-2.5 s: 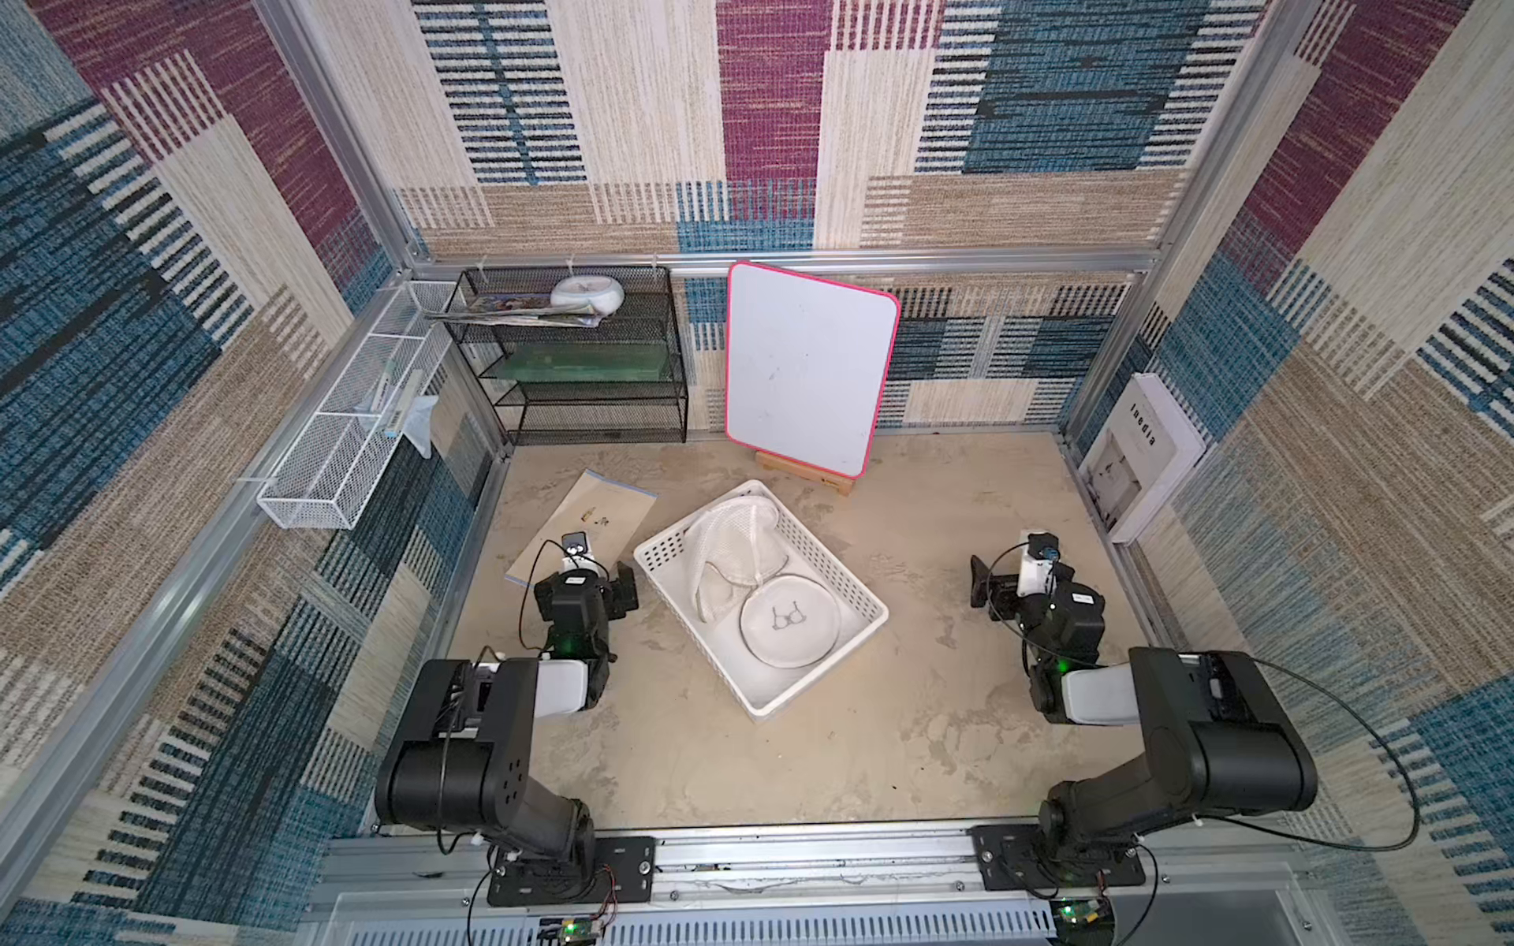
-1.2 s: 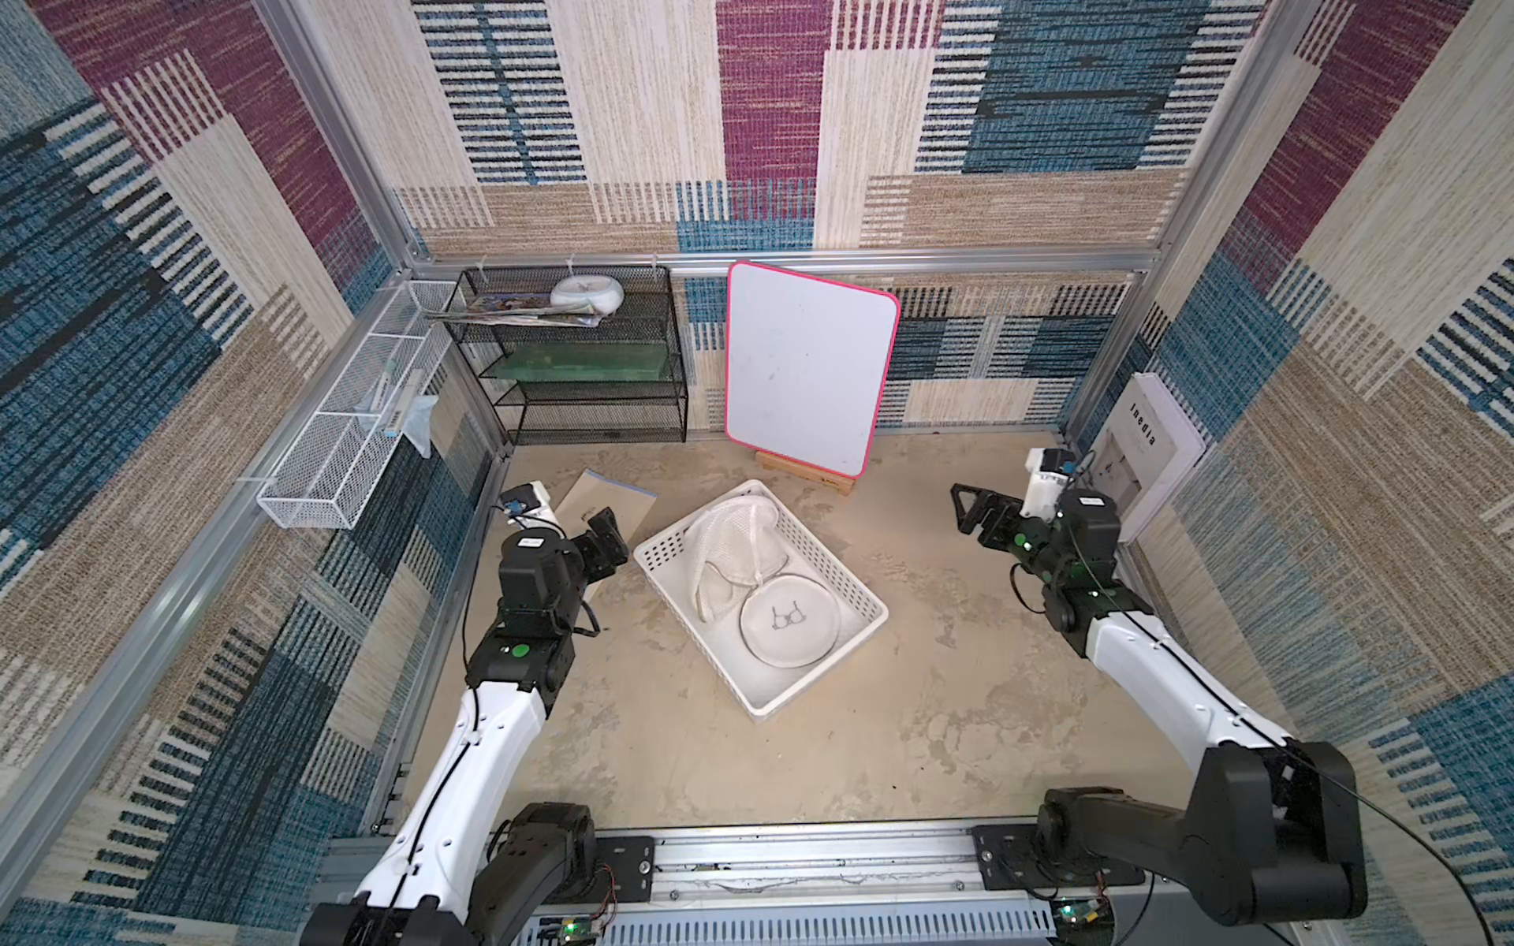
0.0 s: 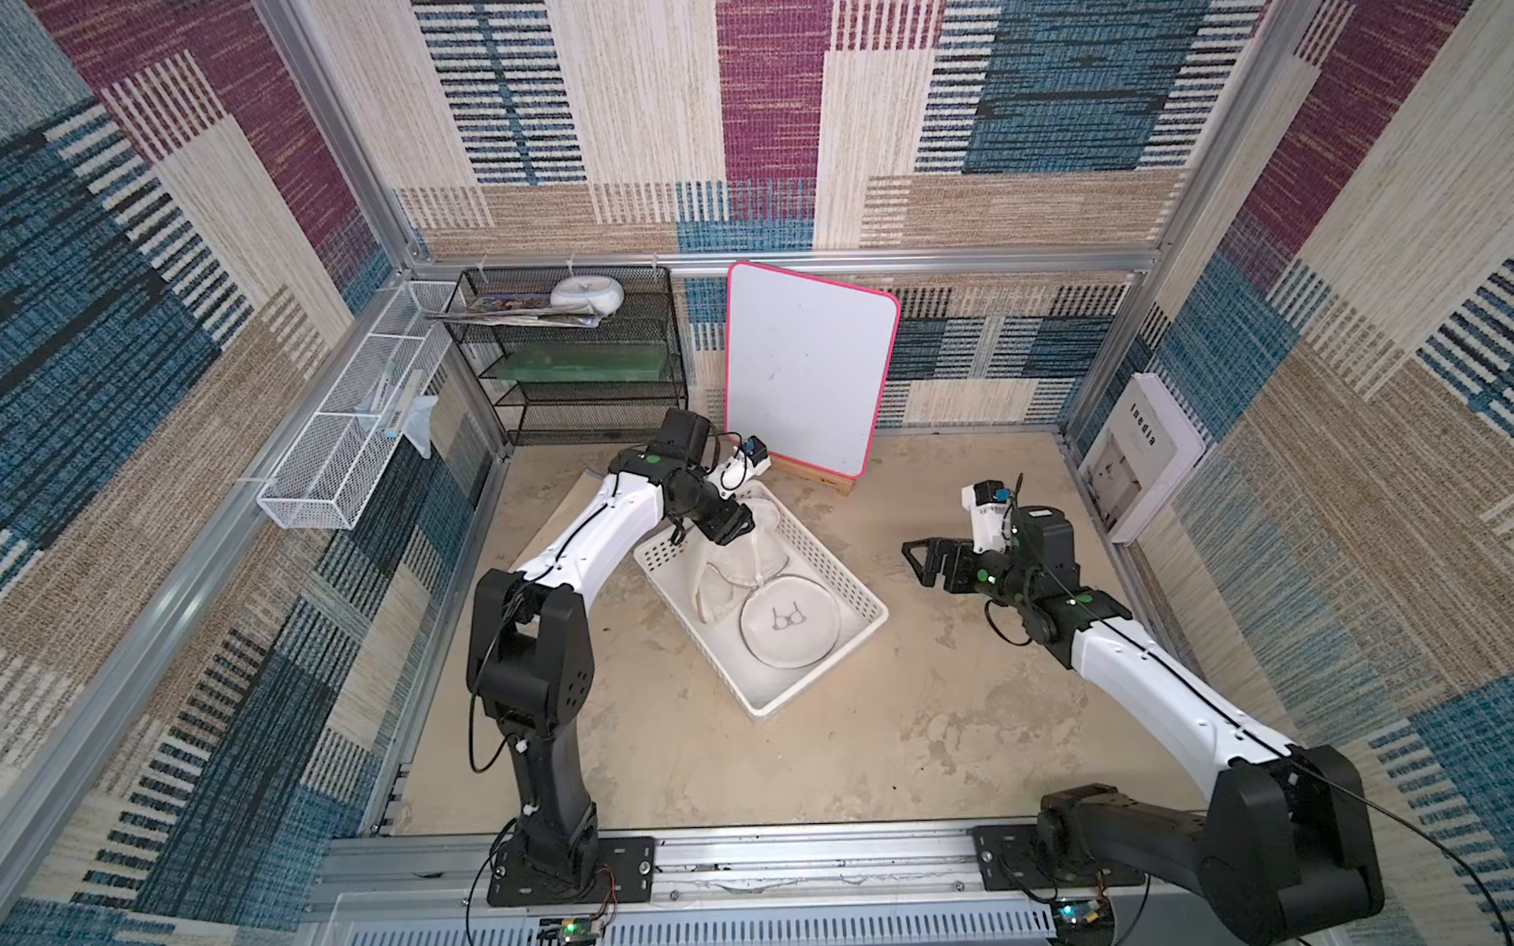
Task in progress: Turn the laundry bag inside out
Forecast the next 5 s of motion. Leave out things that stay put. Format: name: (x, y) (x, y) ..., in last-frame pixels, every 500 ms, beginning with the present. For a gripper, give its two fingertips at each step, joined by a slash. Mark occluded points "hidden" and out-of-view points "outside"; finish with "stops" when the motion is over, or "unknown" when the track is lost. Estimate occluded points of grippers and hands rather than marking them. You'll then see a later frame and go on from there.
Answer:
white mesh laundry bag: (762, 584) (766, 589) (774, 568) (760, 508) (726, 479) (706, 487) (705, 503) (712, 509) (707, 517) (703, 520) (707, 502)
robot's left gripper: (730, 504)/(752, 528) (740, 527)/(744, 532) (740, 503)/(743, 506) (708, 479)/(712, 480) (666, 470)/(671, 471) (651, 483)/(656, 484) (653, 496)/(658, 497) (669, 497)/(673, 497) (655, 516)/(660, 517) (657, 525)/(661, 525) (662, 494)/(666, 494)
robot's right gripper: (904, 547)/(950, 548) (903, 538)/(949, 538) (903, 533)/(944, 544) (858, 600)/(898, 608) (859, 609)/(889, 617) (860, 591)/(885, 593) (861, 543)/(917, 545) (848, 605)/(889, 615) (853, 585)/(877, 592) (863, 556)/(898, 564) (810, 604)/(850, 568)

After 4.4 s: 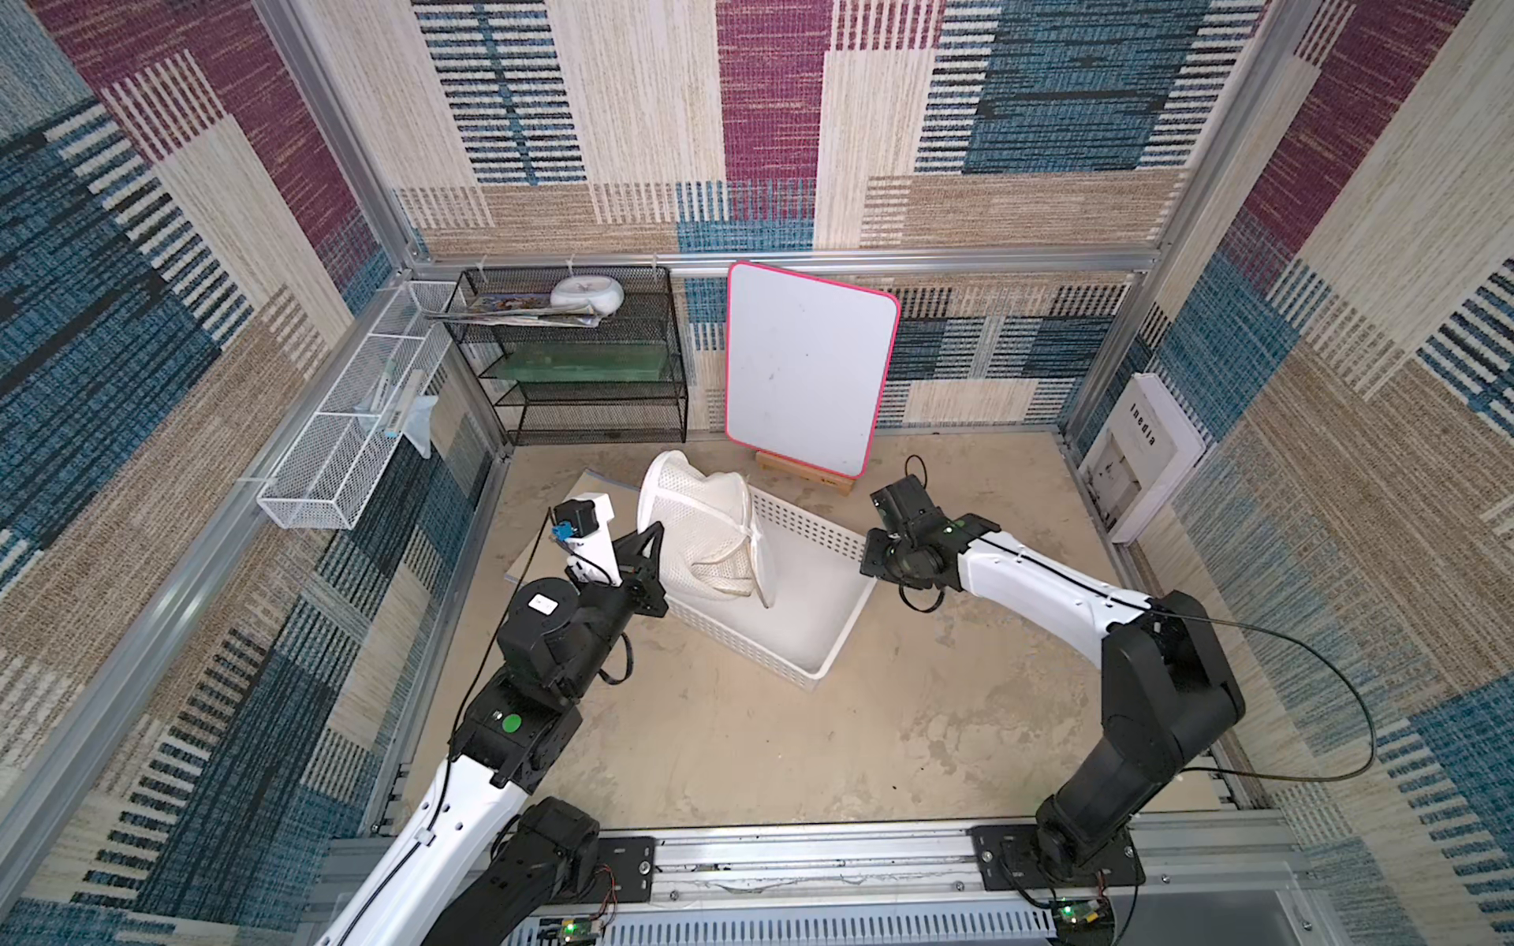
white mesh laundry bag: (703, 523) (707, 501) (701, 509) (689, 520) (701, 514) (738, 506) (769, 484) (766, 473) (762, 465) (814, 491) (823, 551)
robot's left gripper: (656, 525)/(660, 526) (661, 495)/(665, 495) (654, 503)/(657, 502) (638, 514)/(642, 513) (640, 506)/(644, 505) (674, 513)/(722, 514) (715, 545)/(766, 555) (778, 547)/(835, 562) (788, 516)/(825, 519) (806, 516)/(809, 517) (819, 546)/(821, 547)
robot's right gripper: (865, 559)/(893, 566) (822, 586)/(866, 560) (781, 584)/(817, 544) (753, 589)/(781, 553) (785, 539)/(786, 538) (813, 522)/(815, 520) (828, 463)/(831, 462) (823, 437)/(826, 436) (834, 451)/(837, 450) (860, 448)/(864, 448) (893, 494)/(914, 487)

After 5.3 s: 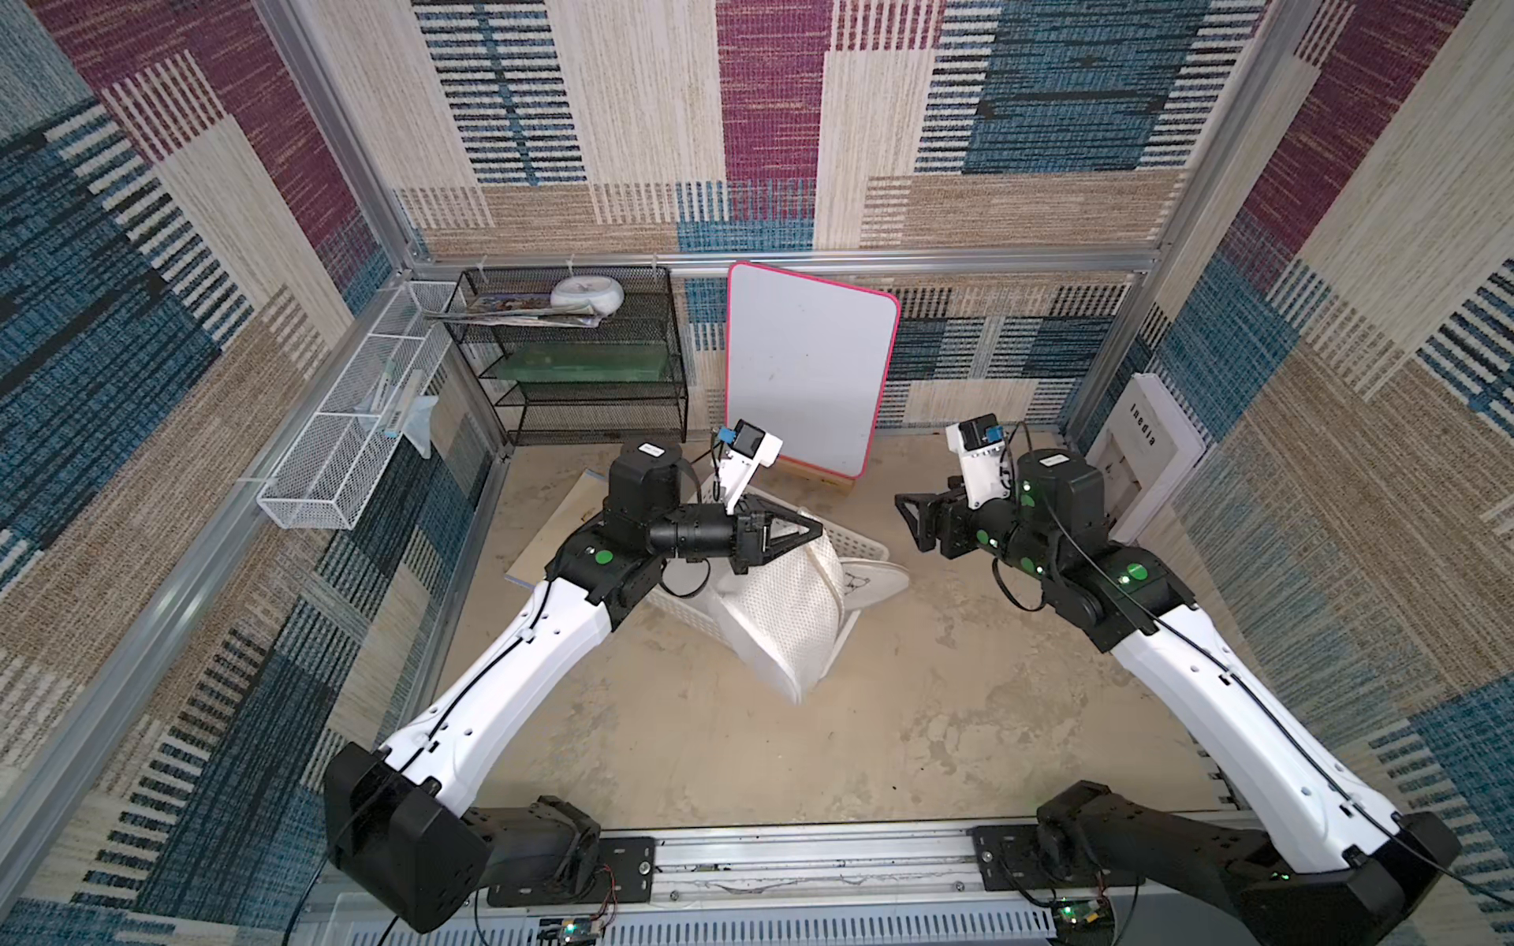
white mesh laundry bag: (795, 601) (789, 593) (800, 629) (794, 621) (804, 590) (814, 560) (827, 556) (824, 552) (810, 532) (823, 524) (845, 520)
robot's left gripper: (820, 529)/(821, 530) (827, 544)/(827, 545) (825, 561)/(825, 562) (812, 544)/(818, 555) (769, 538)/(807, 550) (757, 537)/(801, 539) (761, 538)/(823, 545) (763, 542)/(825, 544) (736, 536)/(787, 532) (780, 522)/(784, 522) (831, 514)/(834, 515)
robot's right gripper: (895, 500)/(945, 483) (862, 554)/(888, 510) (827, 586)/(836, 535) (810, 563)/(810, 561) (841, 462)/(843, 462) (815, 495)/(817, 494) (808, 507)/(810, 506) (808, 503)/(810, 502) (812, 496)/(814, 496) (842, 496)/(843, 495) (867, 472)/(869, 471)

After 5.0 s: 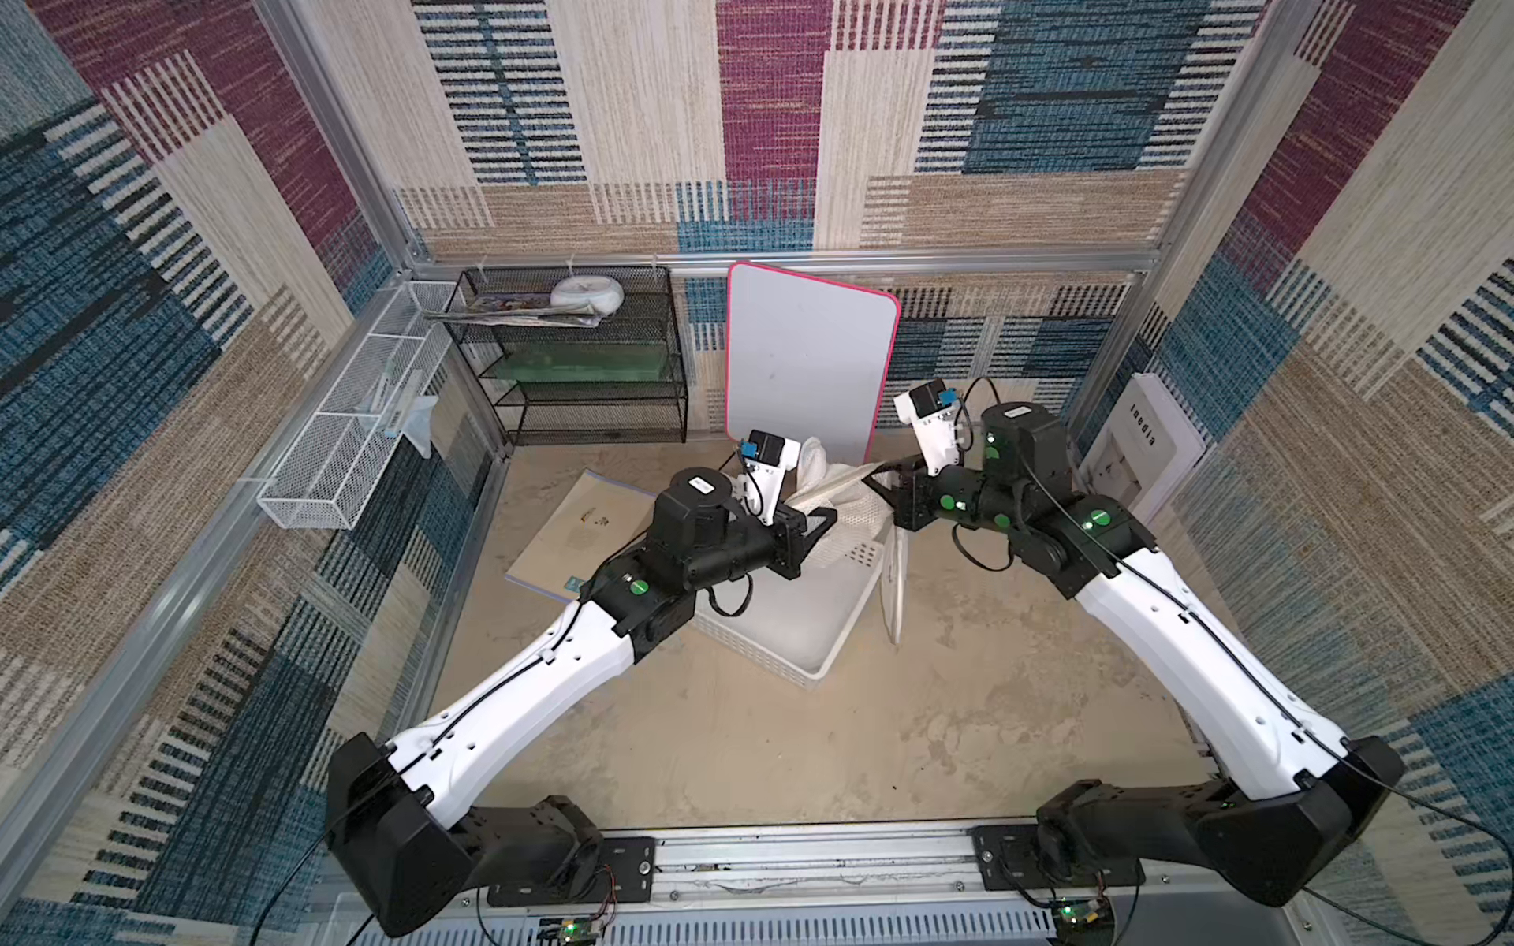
white mesh laundry bag: (845, 520) (828, 522) (824, 536) (821, 536) (805, 503) (809, 498) (805, 503) (784, 505) (771, 497) (782, 498) (793, 500)
robot's left gripper: (831, 514)/(834, 515) (867, 556)/(868, 557) (858, 588)/(857, 591) (843, 497)/(844, 500) (841, 469)/(843, 471) (845, 461)/(847, 463) (822, 451)/(824, 452) (801, 419)/(803, 420) (796, 413)/(798, 414) (798, 410)/(800, 410) (842, 441)/(843, 442)
robot's right gripper: (867, 472)/(869, 471) (856, 446)/(861, 443) (808, 507)/(819, 485) (853, 515)/(889, 475) (873, 548)/(906, 491) (843, 554)/(860, 509) (863, 523)/(864, 520) (814, 573)/(814, 570) (765, 591)/(766, 586) (866, 554)/(896, 515) (833, 531)/(848, 502)

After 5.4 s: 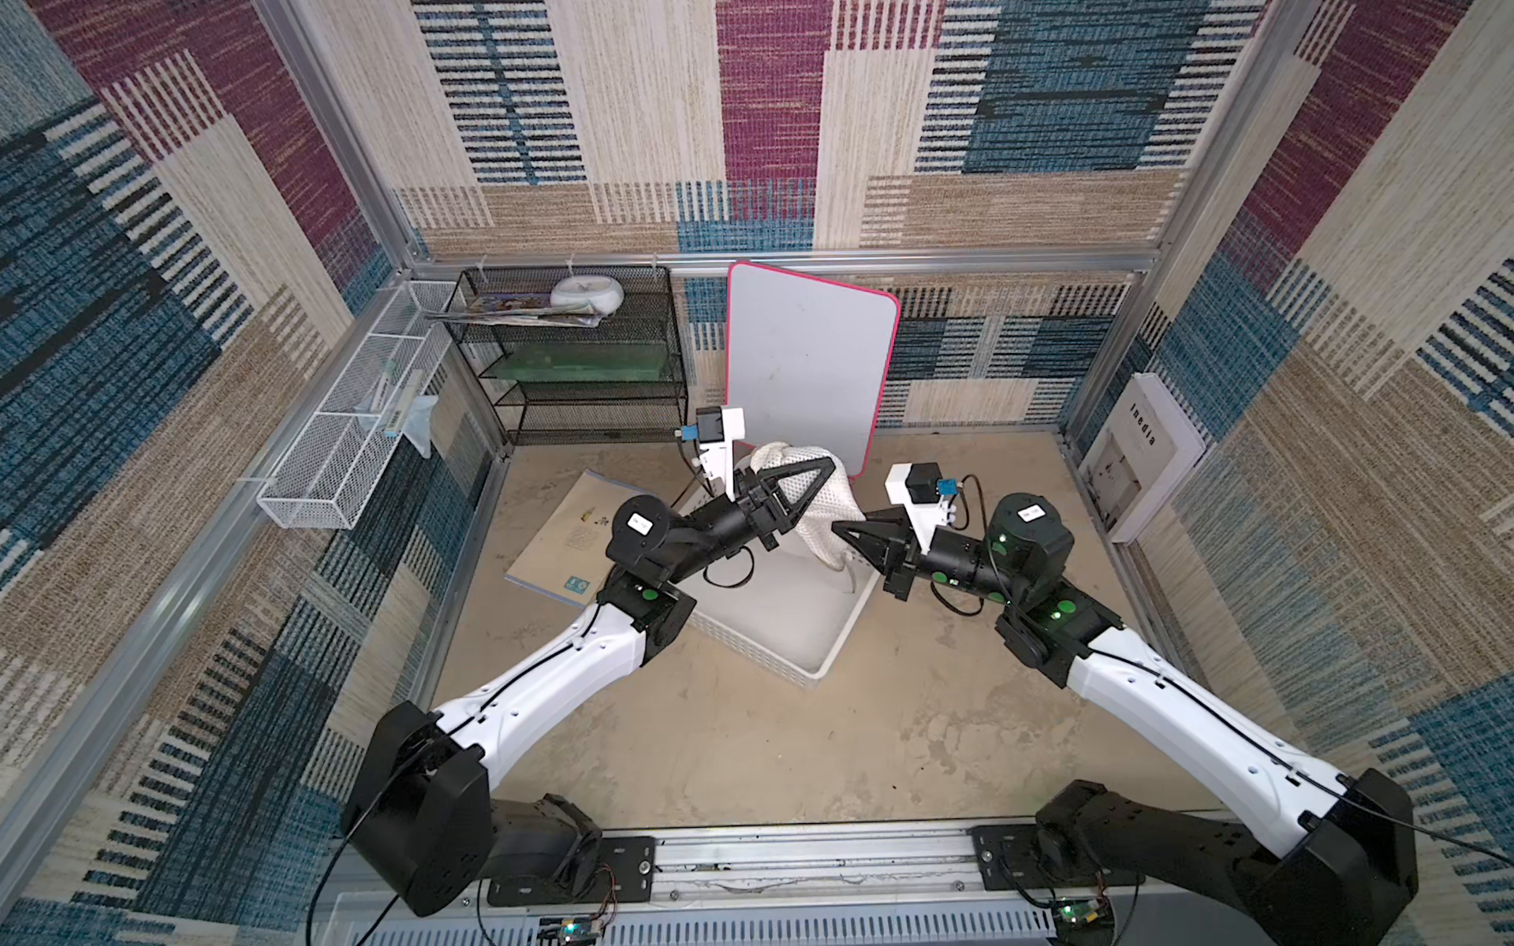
white mesh laundry bag: (802, 501) (821, 492) (801, 501) (786, 509) (770, 516) (747, 523) (767, 517) (784, 520) (790, 529) (790, 540) (790, 551)
robot's left gripper: (829, 461)/(832, 464) (725, 527)/(749, 517) (761, 551)/(783, 519) (754, 563)/(781, 525) (761, 546)/(789, 506) (759, 532)/(762, 528) (759, 516)/(762, 514) (776, 523)/(779, 522) (783, 548)/(785, 548) (763, 581)/(764, 583) (755, 536)/(757, 538)
robot's right gripper: (834, 523)/(836, 519) (846, 513)/(849, 510) (822, 528)/(823, 525) (811, 535)/(812, 532) (807, 549)/(808, 545) (792, 578)/(797, 559) (793, 542)/(818, 500) (800, 502)/(827, 466) (824, 454)/(827, 451) (798, 497)/(799, 495) (818, 524)/(823, 509)

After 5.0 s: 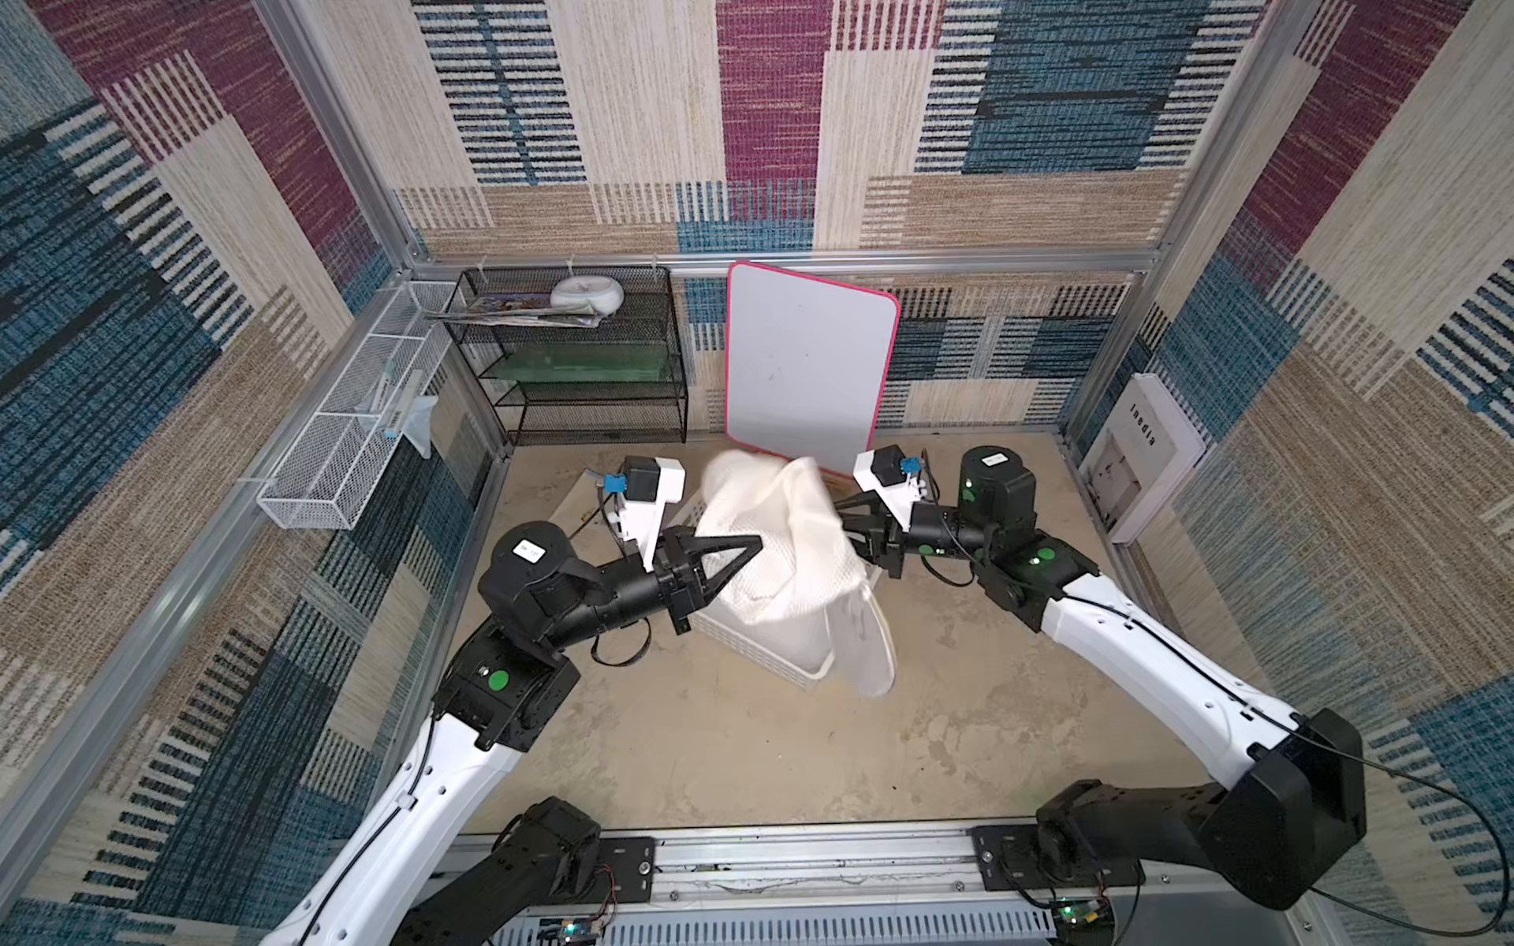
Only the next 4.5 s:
white mesh laundry bag: (790, 551) (747, 483) (778, 487) (777, 481) (781, 477) (787, 476) (760, 485) (742, 472) (747, 427) (759, 445)
robot's left gripper: (755, 535)/(757, 538) (738, 497)/(741, 498) (762, 500)/(764, 501) (778, 468)/(779, 468) (755, 455)/(756, 455) (760, 464)/(761, 464) (746, 431)/(747, 431) (746, 417)/(748, 417) (738, 429)/(740, 430) (756, 447)/(758, 447)
robot's right gripper: (818, 524)/(823, 509) (870, 512)/(902, 471) (834, 541)/(844, 502) (827, 517)/(828, 515) (783, 543)/(784, 541) (838, 524)/(840, 522) (778, 553)/(779, 550) (739, 579)/(740, 576) (818, 559)/(844, 517) (815, 506)/(837, 475)

